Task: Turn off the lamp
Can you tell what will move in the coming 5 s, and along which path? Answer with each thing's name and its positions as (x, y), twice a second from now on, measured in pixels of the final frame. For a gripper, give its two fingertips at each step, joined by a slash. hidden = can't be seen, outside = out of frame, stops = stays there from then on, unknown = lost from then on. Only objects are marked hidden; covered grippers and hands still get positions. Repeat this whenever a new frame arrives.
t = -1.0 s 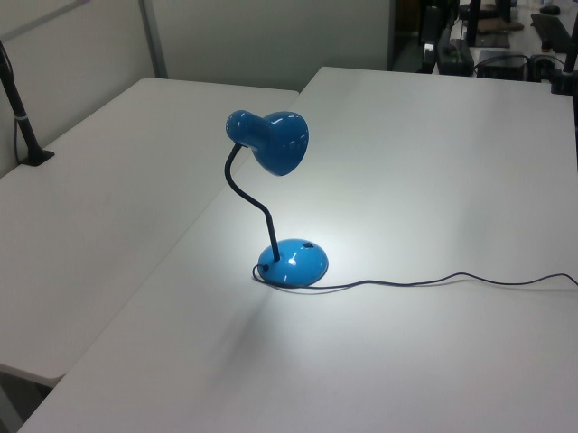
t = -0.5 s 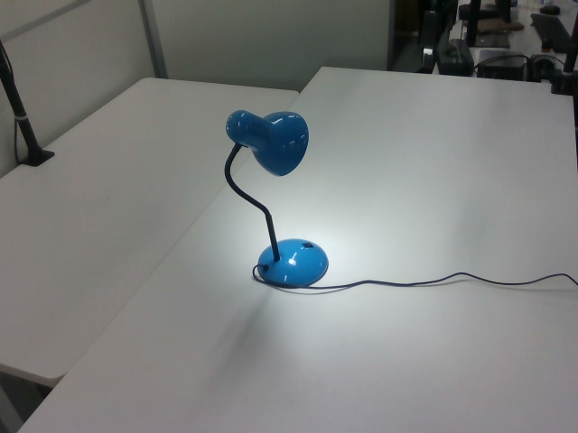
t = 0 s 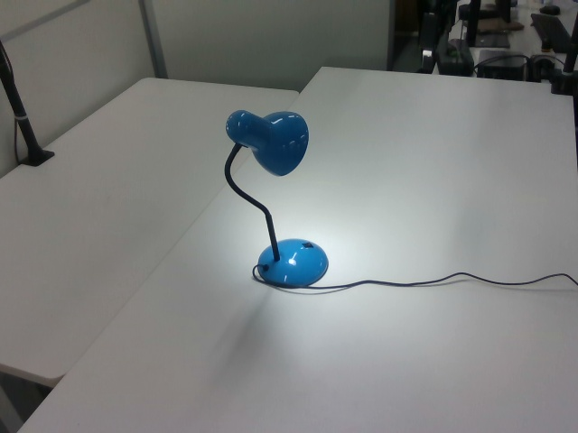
gripper: (443, 51)/(430, 66) (439, 56)/(433, 72) (424, 85)/(429, 102) (388, 136)/(388, 143) (346, 188)/(346, 188) (327, 222)/(327, 222) (319, 233)/(319, 233) (310, 242)/(310, 242) stops

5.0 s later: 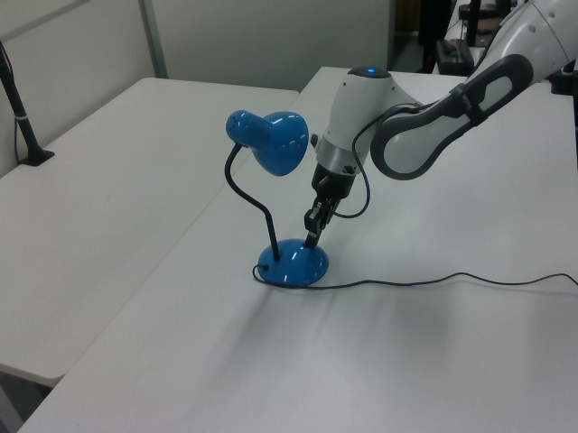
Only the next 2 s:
gripper: (312, 244)/(311, 244) (330, 250)/(330, 250) (371, 214)/(370, 214) (434, 100)/(425, 113) (441, 56)/(428, 70)

